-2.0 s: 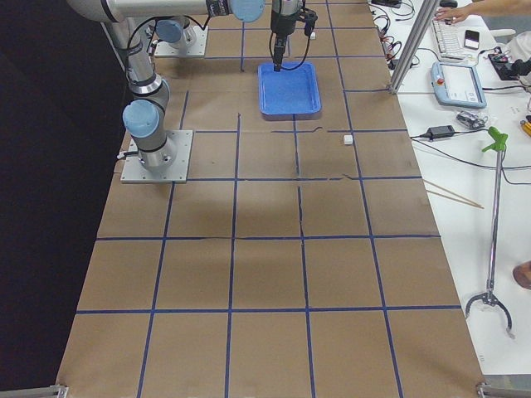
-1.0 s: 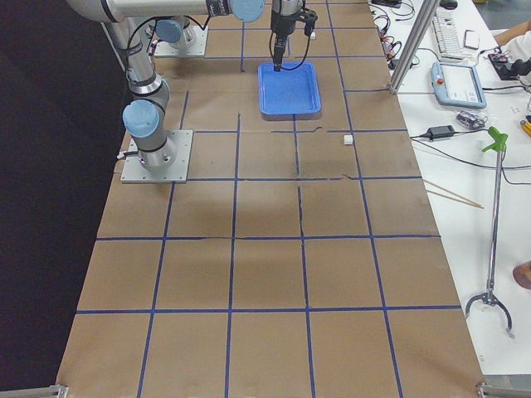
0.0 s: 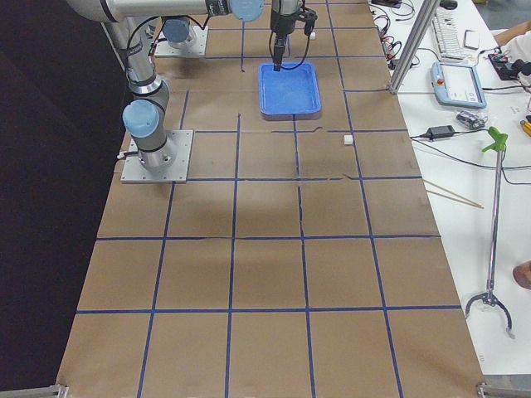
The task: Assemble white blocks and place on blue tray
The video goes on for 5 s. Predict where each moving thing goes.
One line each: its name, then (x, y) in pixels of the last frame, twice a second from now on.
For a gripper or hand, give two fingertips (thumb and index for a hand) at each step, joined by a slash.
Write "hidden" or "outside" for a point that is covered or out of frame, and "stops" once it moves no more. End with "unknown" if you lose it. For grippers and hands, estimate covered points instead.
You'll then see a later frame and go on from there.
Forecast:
white block: (313, 36) (312, 36) (311, 36) hidden hidden hidden hidden (294, 65) (287, 79) (283, 84) (279, 87)
robot's left gripper: outside (307, 8)/(310, 17) (311, 26)/(314, 36) (309, 32)/(311, 40) (311, 35)/(312, 39) (309, 36)/(308, 40) (302, 53)/(297, 56) (297, 71)/(290, 71) (290, 81)/(283, 82) (283, 86)/(276, 87) (284, 87)/(274, 87)
robot's right gripper: (280, 56)/(277, 71) (280, 55)/(277, 71) (280, 55)/(278, 71) (284, 57)/(292, 72) (290, 67)/(311, 76) (319, 78)/(344, 81) (334, 97)/(359, 97) (340, 113)/(363, 112) (342, 127)/(364, 126) (342, 135)/(363, 135) (340, 139)/(359, 139)

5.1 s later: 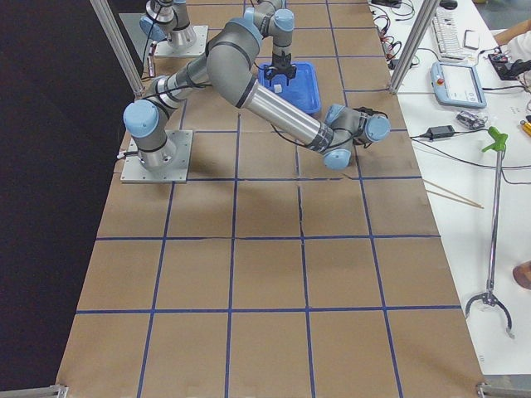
white block: hidden hidden hidden hidden hidden (309, 99) (297, 96) (289, 94) (286, 93) (282, 92) (280, 91)
human hand: outside outside outside outside outside (456, 10)/(450, 7) (454, 9)/(447, 4) (453, 12)/(445, 6) (455, 18)/(445, 12) (457, 24)/(445, 18) (460, 29)/(448, 23)
robot's left gripper: (286, 86)/(273, 86) (291, 70)/(271, 71) (280, 23)/(262, 28) outside/(269, 2) outside outside stops
robot's right gripper: (340, 139)/(359, 139) (342, 139)/(356, 139) (347, 138)/(355, 138) (352, 128)/(360, 128) (332, 109)/(340, 109) (308, 98)/(315, 98) (292, 97)/(299, 96) (283, 94)/(290, 94) (279, 94)/(286, 94) stops

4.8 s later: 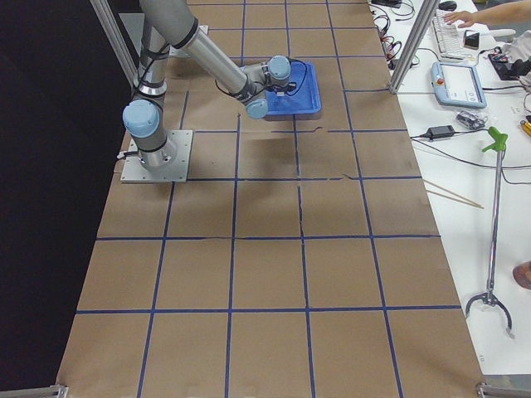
human hand: (458, 27)/(445, 21) (462, 31)/(450, 24) (465, 35)/(456, 28) (462, 27)/(454, 20) (459, 19)/(452, 11) (455, 12)/(449, 5) (452, 10)/(445, 4) (451, 9)/(444, 3) (451, 9)/(443, 3) (460, 10)/(451, 3) (469, 11)/(459, 3)
robot's right gripper: (276, 92)/(284, 92) (275, 93)/(282, 93) (274, 92)/(282, 92) (274, 92)/(281, 92) (274, 92)/(281, 92) (273, 92)/(281, 93) (273, 93)/(281, 93) (271, 92)/(283, 93) (270, 91)/(287, 92) (277, 87)/(295, 92) (284, 80)/(298, 92)

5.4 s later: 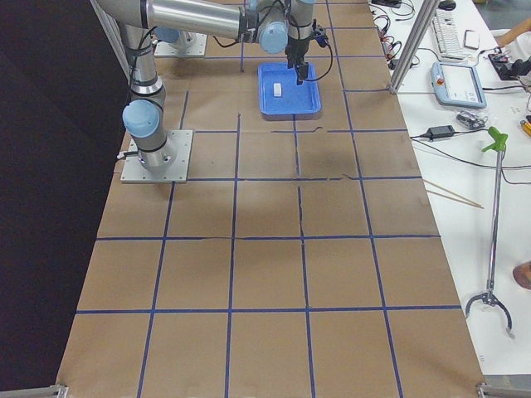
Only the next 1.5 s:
robot's right gripper: (290, 70)/(299, 85) (288, 60)/(289, 76) (286, 55)/(286, 72) (286, 55)/(285, 72)

